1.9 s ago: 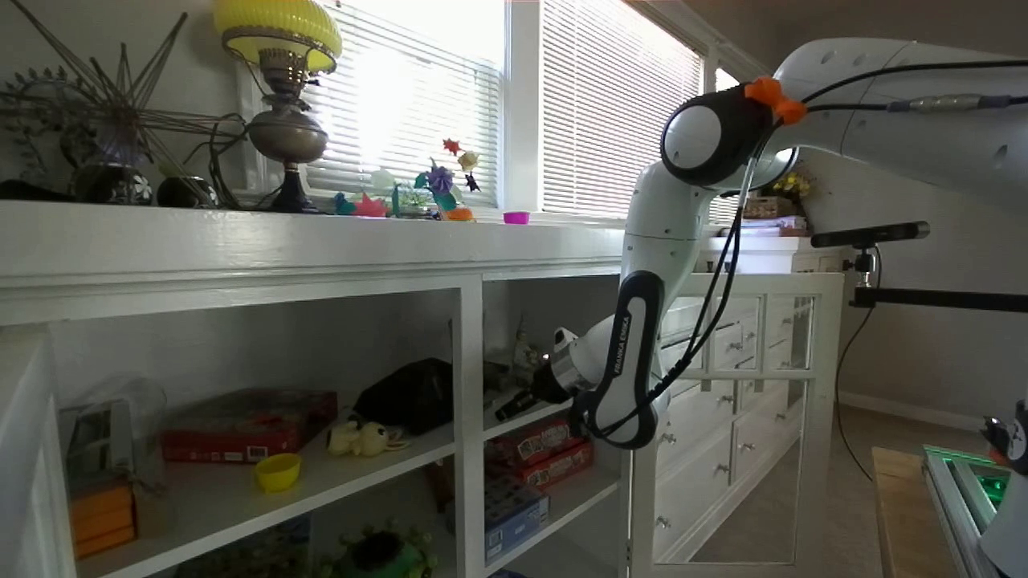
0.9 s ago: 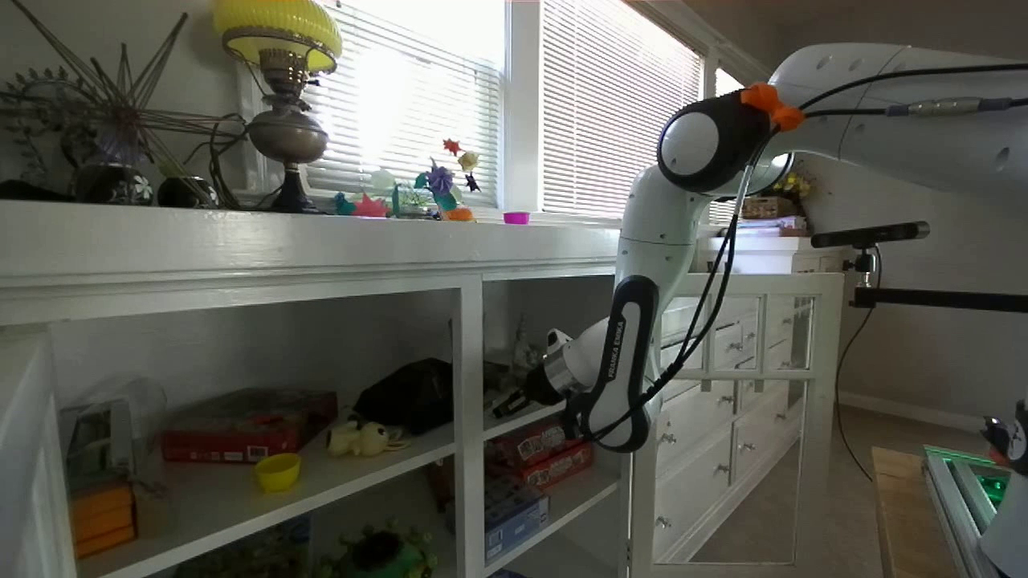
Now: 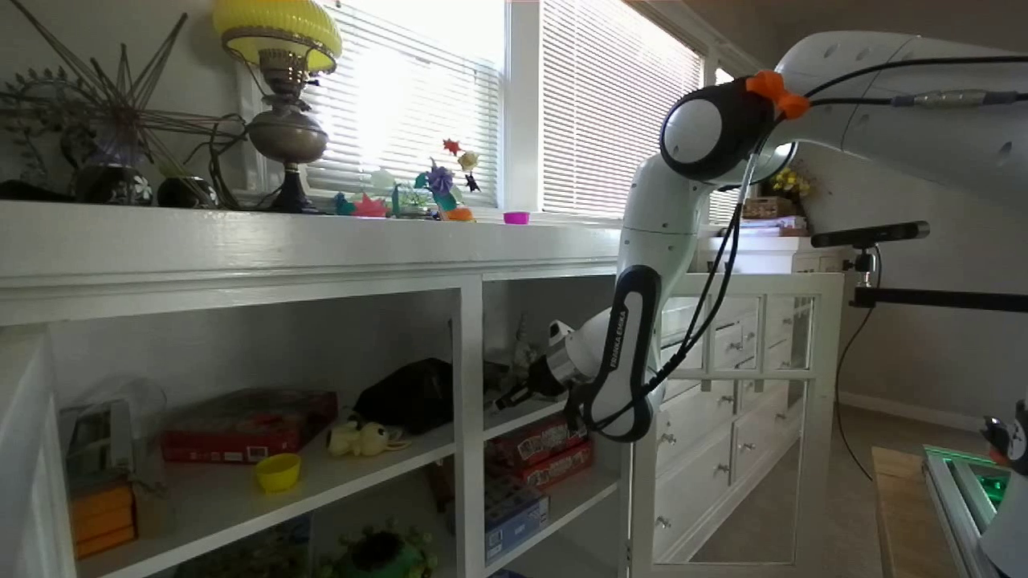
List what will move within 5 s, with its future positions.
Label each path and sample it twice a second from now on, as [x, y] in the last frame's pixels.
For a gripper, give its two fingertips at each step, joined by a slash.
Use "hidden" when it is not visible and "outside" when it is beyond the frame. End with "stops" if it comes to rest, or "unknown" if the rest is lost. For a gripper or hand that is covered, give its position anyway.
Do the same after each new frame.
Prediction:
small pale blue object: [493, 409] [493, 409] [493, 409] [493, 409] [493, 409] [493, 409] [492, 409] [498, 409] [515, 409] [537, 410] [570, 414]
gripper: [498, 406]/[498, 406] [501, 406]/[497, 409] [502, 398]/[485, 410] [500, 407]/[484, 418] [495, 408]/[483, 417] [492, 409]/[483, 415] [489, 410]/[483, 414] [494, 410]/[488, 415] [513, 409]/[508, 413] [531, 411]/[528, 415] [562, 422]/[564, 427]

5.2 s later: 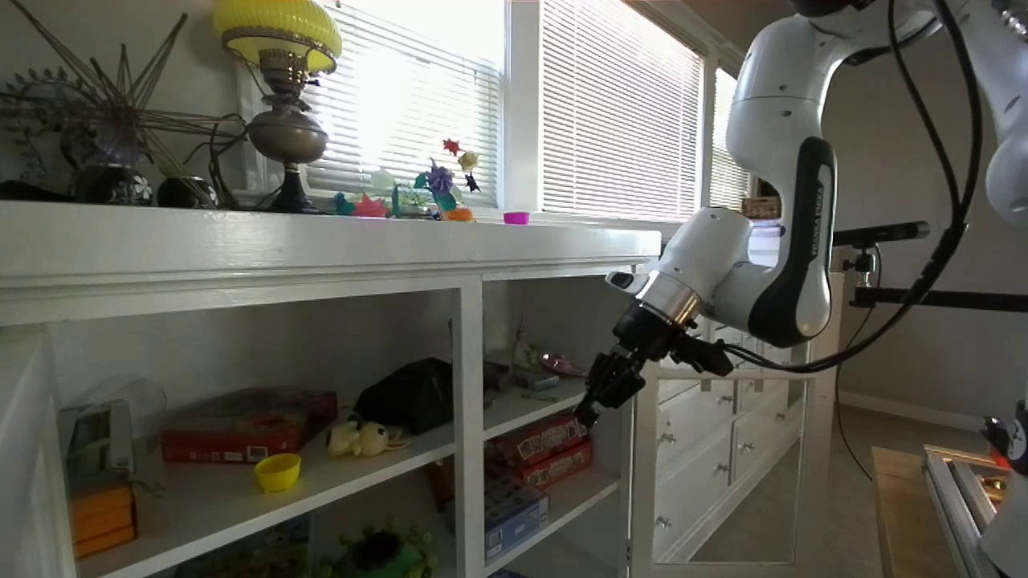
small pale blue object: [586, 416] [604, 363] [593, 272] [569, 209] [571, 187] [570, 176] [560, 177] [542, 175] [527, 170] stops
gripper: [579, 421]/[582, 426] [599, 368]/[604, 371] [592, 276]/[594, 274] [561, 210]/[561, 207] [568, 185]/[566, 183] [566, 178]/[564, 176] [558, 182]/[556, 179] [540, 177]/[536, 175] [525, 171]/[520, 169] stops

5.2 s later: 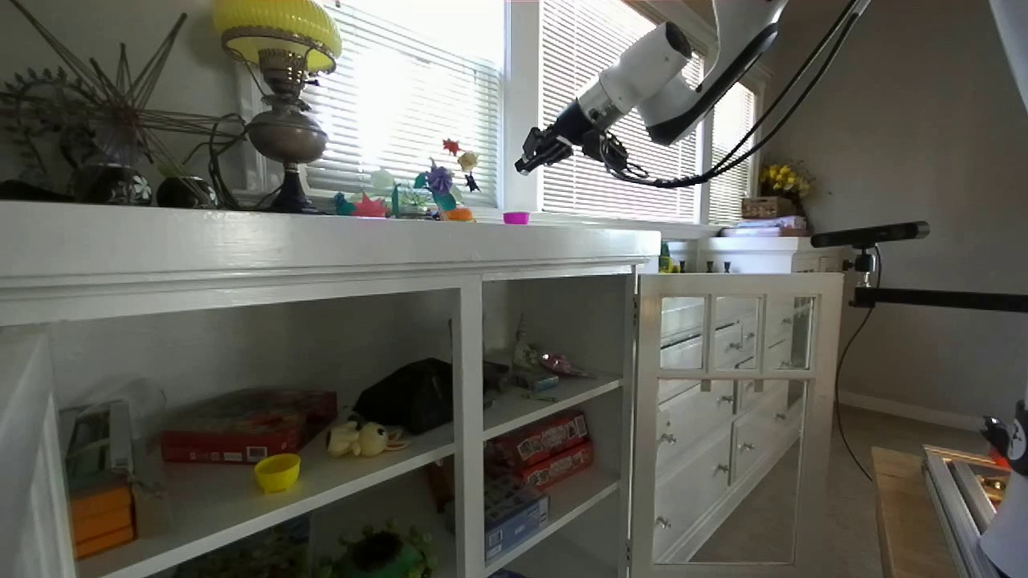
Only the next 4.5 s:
small pale blue object: [524, 170] [524, 170] [524, 176] [525, 192] [525, 201] [524, 204] hidden hidden hidden hidden
gripper: [523, 171]/[517, 169] [523, 171]/[517, 169] [523, 176]/[517, 174] [526, 193]/[519, 192] [526, 204]/[520, 203] [526, 203]/[519, 203] [523, 203]/[513, 202] [534, 199]/[510, 197] [597, 175]/[576, 172] [631, 127]/[618, 115]

